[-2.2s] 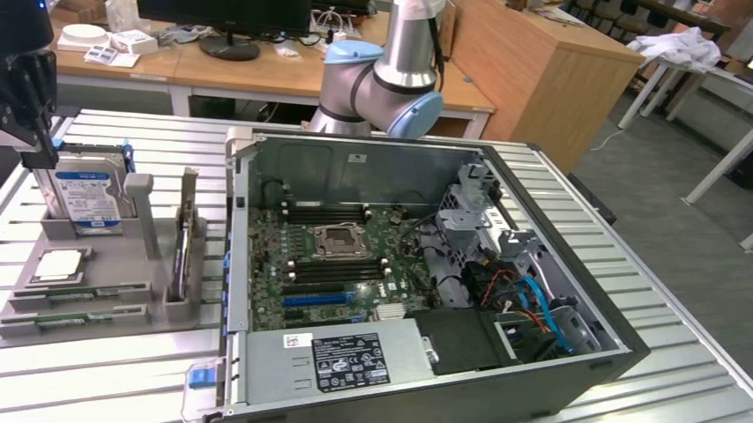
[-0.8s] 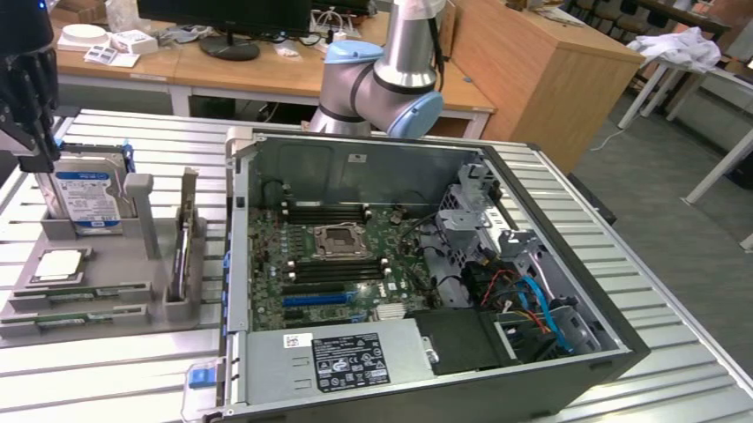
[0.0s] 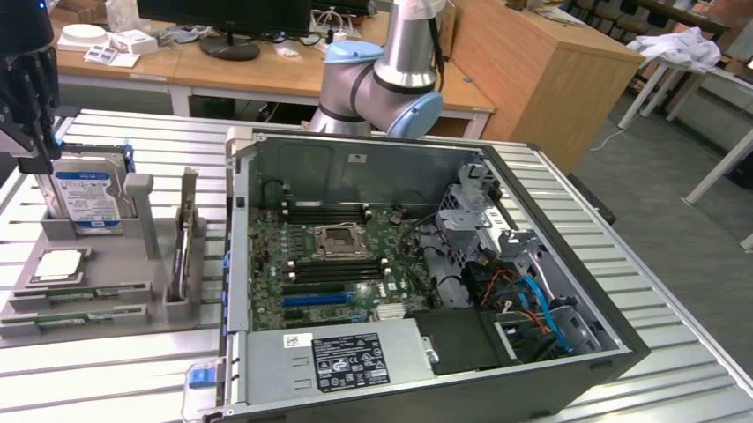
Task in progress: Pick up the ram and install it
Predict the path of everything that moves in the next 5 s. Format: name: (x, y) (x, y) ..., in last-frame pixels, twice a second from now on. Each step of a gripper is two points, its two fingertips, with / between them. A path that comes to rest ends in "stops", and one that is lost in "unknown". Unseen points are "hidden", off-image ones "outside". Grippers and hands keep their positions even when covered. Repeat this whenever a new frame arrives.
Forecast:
black two-finger Robotiq gripper: (36, 173)/(47, 157) (36, 173)/(47, 157) (36, 173)/(47, 157) (34, 176)/(45, 160) (33, 178)/(44, 162) (31, 181)/(42, 164) (29, 184)/(40, 166) (28, 187)/(40, 167) (28, 187)/(41, 167) (30, 190)/(42, 169) (32, 195)/(44, 174)

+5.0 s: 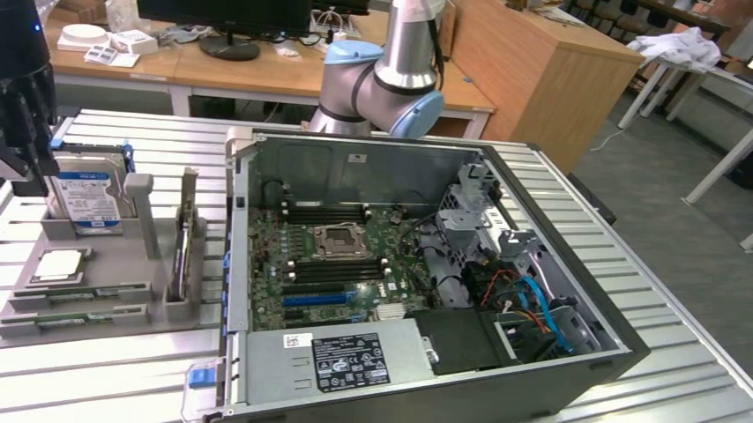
black two-finger Robotiq gripper: (32, 195)/(44, 174) (38, 197)/(49, 175) (45, 198)/(55, 177) (47, 199)/(58, 177) (49, 199)/(60, 177) (51, 201)/(61, 180) (52, 204)/(62, 183) (53, 207)/(64, 186) (55, 209)/(65, 188) stops

